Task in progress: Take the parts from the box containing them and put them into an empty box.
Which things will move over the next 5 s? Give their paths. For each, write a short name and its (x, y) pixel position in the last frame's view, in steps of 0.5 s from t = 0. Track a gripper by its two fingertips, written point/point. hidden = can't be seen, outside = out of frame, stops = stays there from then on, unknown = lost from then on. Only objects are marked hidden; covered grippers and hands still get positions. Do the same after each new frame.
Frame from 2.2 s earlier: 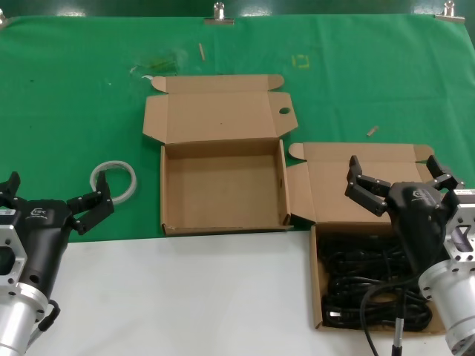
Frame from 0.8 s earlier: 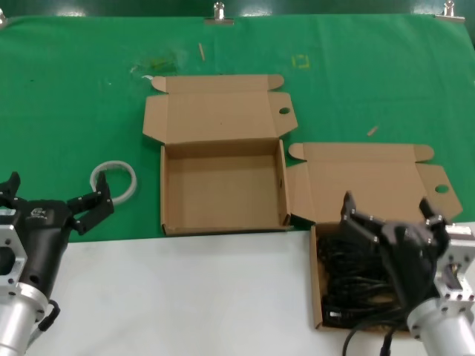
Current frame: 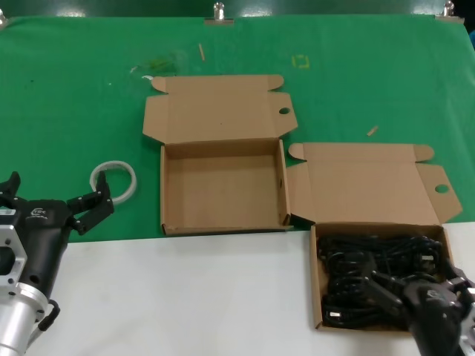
bundled black power cable: (384, 257) (384, 257) (384, 257) (384, 257) (384, 257) (382, 256) (379, 256) (378, 255) (377, 248) (373, 209) (333, 171)
robot's right gripper: (371, 254)/(445, 261) (400, 232)/(463, 248) (404, 229)/(465, 248) (385, 245)/(444, 262) (393, 243)/(451, 260) (387, 241)/(437, 256) (392, 240)/(420, 250) (400, 238)/(412, 242) (399, 227)/(409, 230) (398, 192)/(408, 196) (373, 144)/(383, 148)

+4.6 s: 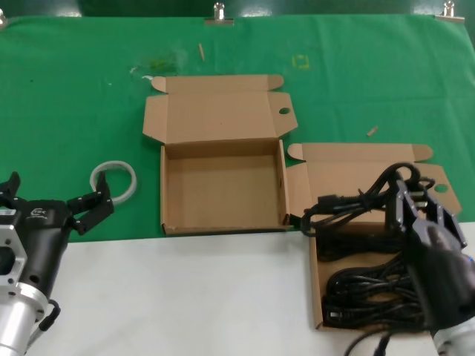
bundled black power cable: (373, 200) (324, 164) (270, 164) (274, 165) (276, 166) (268, 166) (254, 163) (246, 163) (243, 168) (245, 174) (250, 178)
robot's right gripper: (400, 178)/(410, 182) (355, 139)/(365, 143) (294, 135)/(303, 137) (299, 140)/(307, 141) (297, 137)/(304, 138) (287, 138)/(295, 138) (275, 134)/(282, 135) (268, 131)/(275, 132) (261, 137)/(268, 138) (256, 137)/(274, 139) (251, 139)/(286, 143)

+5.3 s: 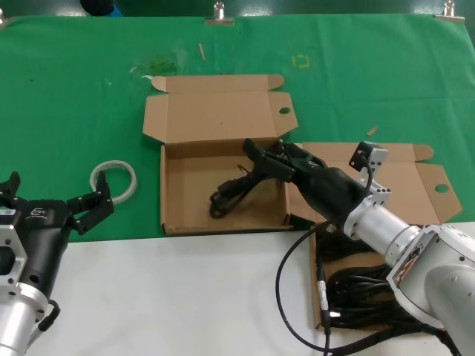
robot's right gripper: (250, 141)/(289, 145) (251, 155)/(298, 157) (261, 165)/(313, 164) (280, 169)/(338, 167) (310, 167)/(374, 166) (347, 161)/(419, 161) (350, 160)/(424, 161) stops

